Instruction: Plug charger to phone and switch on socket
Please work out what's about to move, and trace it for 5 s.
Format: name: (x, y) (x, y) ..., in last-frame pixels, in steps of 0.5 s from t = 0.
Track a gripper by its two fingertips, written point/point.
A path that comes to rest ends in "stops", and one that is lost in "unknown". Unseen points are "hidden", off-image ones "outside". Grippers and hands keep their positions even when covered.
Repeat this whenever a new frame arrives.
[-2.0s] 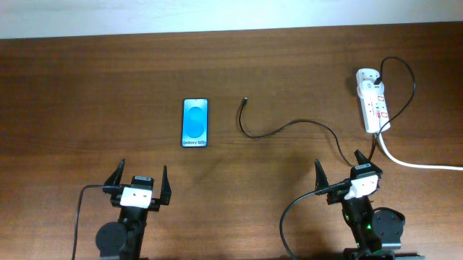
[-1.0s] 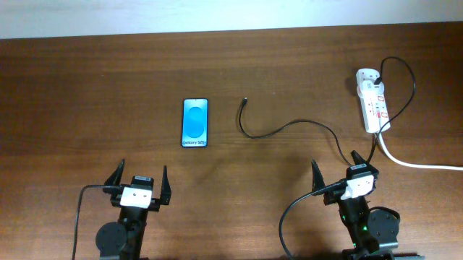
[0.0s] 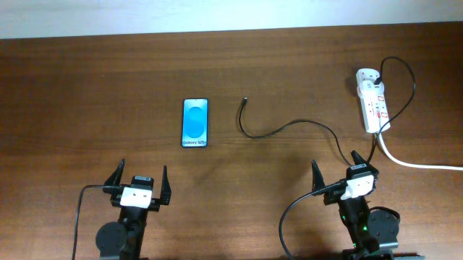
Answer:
robot's left gripper: (124, 162)/(163, 167) (124, 162)/(163, 167) (124, 162)/(163, 167) (124, 162)/(163, 167) (124, 163)/(163, 167) (118, 151)/(159, 157) (130, 115)/(167, 125) (160, 96)/(191, 105) (159, 110)/(190, 107) (177, 114)/(208, 112) (180, 118)/(211, 117)

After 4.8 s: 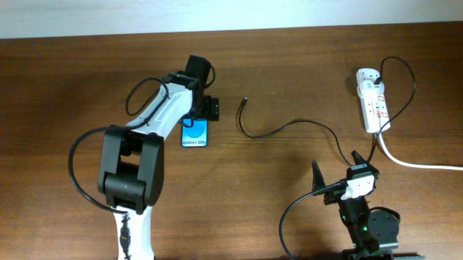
blue-screen Galaxy phone: (195, 123) (195, 123) (193, 123) (195, 122) (196, 120) (198, 122) (196, 126) (194, 127) (196, 120) (198, 113) (204, 109)
robot's left gripper: (180, 116)/(211, 115) (181, 120)/(211, 119) (179, 121)/(208, 117) (183, 121)/(206, 118) (184, 115)/(208, 112) (187, 119)/(209, 116) (182, 126)/(212, 122) (178, 133)/(208, 125) (183, 133)/(210, 128) (186, 124)/(210, 120) (193, 112)/(216, 105)

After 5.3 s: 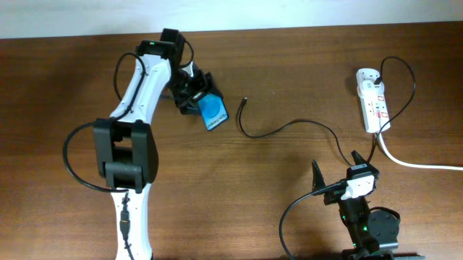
blue-screen Galaxy phone: (208, 107) (218, 105) (224, 106) (190, 121) (198, 112) (206, 104) (213, 96) (226, 96) (236, 96) (246, 97) (272, 83)
robot's left gripper: (202, 111)/(221, 97) (222, 119)/(232, 93) (225, 120)/(234, 94) (183, 132)/(197, 114) (181, 107)/(198, 87) (187, 106)/(204, 86) (208, 108)/(222, 86) (224, 110)/(237, 86) (228, 111)/(242, 87) (228, 114)/(245, 83) (213, 87)/(233, 62)
robot's right gripper: (314, 161)/(352, 152) (314, 161)/(352, 152) (314, 161)/(352, 152) (314, 161)/(351, 152) (309, 156)/(340, 148) (282, 102)/(304, 103) (238, 104)/(253, 112) (232, 100)/(242, 106) (234, 101)/(236, 102) (235, 102)/(235, 102) (276, 84)/(276, 84)

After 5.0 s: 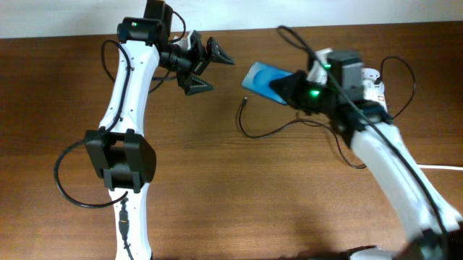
blue-screen Galaxy phone: (272, 83) (303, 105) (259, 72) (261, 63) (262, 60) (266, 51) (264, 51) (228, 47) (192, 43) stops
robot's left gripper: (213, 87)/(233, 62) (217, 84)/(236, 61) (224, 75)/(241, 54) (238, 60)/(247, 39) (257, 58)/(266, 38) (263, 44)/(264, 40) (261, 40)/(261, 38) (204, 40)/(204, 39) (191, 36)/(191, 35) stops
robot's right gripper: (276, 84)/(276, 84) (303, 107)/(303, 107) (256, 72)/(256, 72) (259, 65)/(259, 65) (260, 64)/(260, 64) (263, 55)/(263, 55) (258, 46)/(257, 69) (248, 78)/(258, 100) (252, 78)/(280, 89) (241, 94)/(257, 100) (234, 102)/(244, 107)

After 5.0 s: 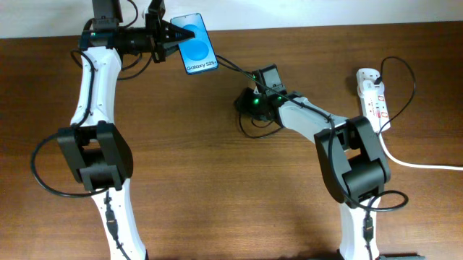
blue-screen Galaxy phone: (195, 44) (198, 45) (202, 46) (206, 47) (211, 48) (211, 50) (219, 53) (222, 54) stops
black charger cable: (329, 129) (322, 130) (314, 130) (309, 130) (308, 129) (314, 129) stops
robot's left gripper: (193, 36)/(193, 35) (175, 34)/(175, 33) (174, 34)/(174, 33) (205, 39)/(205, 38) (211, 40)/(211, 40) (210, 42)/(210, 41) (221, 45)/(221, 44) stops
robot's right gripper: (234, 102)/(244, 107) (238, 107)/(238, 107) (247, 86)/(247, 86) (217, 105)/(217, 105) (218, 95)/(218, 95) (230, 103)/(230, 103) (229, 103)/(230, 103) (231, 101)/(231, 101) stops

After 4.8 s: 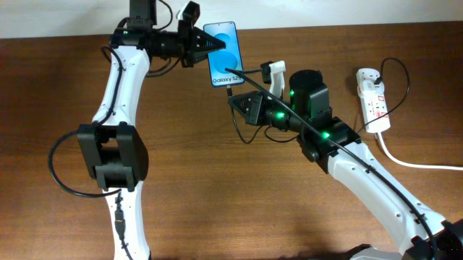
blue-screen Galaxy phone: (224, 54) (224, 55) (224, 55) (225, 55) (228, 55) (227, 56) (233, 58) (215, 100) (212, 117) stops
black charger cable: (315, 126) (315, 126) (315, 126) (315, 126) (316, 126) (316, 126) (317, 127) (309, 135) (308, 139) stops
robot's left gripper: (225, 46)/(225, 45) (225, 46)/(225, 45) (225, 46)/(225, 45) (226, 46)/(226, 46) (230, 47)/(230, 47) (228, 48)/(228, 47) (235, 50)/(235, 49) (213, 99)/(214, 98) (215, 111)/(215, 111) (206, 116)/(218, 111) (184, 115)/(201, 111)
robot's right gripper: (232, 99)/(232, 99) (232, 100)/(232, 100) (232, 99)/(232, 99) (233, 99)/(233, 99) (236, 98)/(236, 98) (233, 97)/(233, 97) (237, 98)/(243, 99) (240, 112)/(254, 115) (249, 122)/(264, 126) (250, 122)/(266, 126) (252, 121)/(269, 125)

